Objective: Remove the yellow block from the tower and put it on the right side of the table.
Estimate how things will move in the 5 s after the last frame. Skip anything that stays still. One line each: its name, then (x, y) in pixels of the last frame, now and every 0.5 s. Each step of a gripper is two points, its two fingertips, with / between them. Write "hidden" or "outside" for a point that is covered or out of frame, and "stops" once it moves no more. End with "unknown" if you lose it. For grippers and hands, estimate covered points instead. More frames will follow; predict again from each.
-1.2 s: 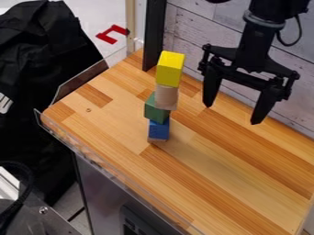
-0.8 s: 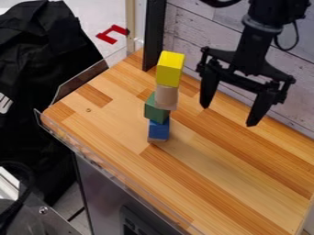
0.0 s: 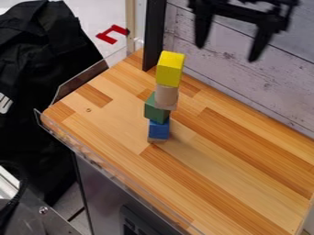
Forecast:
yellow block: (170, 69) (170, 69) (170, 69) (170, 69) (169, 69) (167, 67) (174, 49) (204, 48) (247, 103) (248, 130) (245, 149)
black robot gripper: (200, 47)/(252, 61) (168, 39)/(218, 50) (145, 38)/(195, 48) (144, 58)/(191, 66) (146, 70)/(188, 78) (149, 78)/(181, 84) (155, 60)/(188, 66) (184, 58)/(217, 66) (227, 110)/(259, 121) (229, 136)/(258, 147) (227, 153)/(256, 165)

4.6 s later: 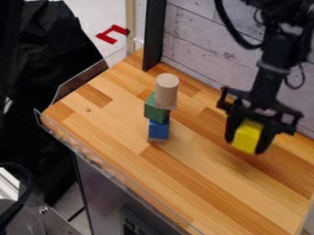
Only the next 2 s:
yellow block: (248, 136) (245, 152) (242, 160) stops
black robot gripper: (229, 141)/(258, 153) (227, 156)/(256, 168) (225, 163)/(253, 176) (223, 150)/(260, 166) (222, 142)/(264, 159)

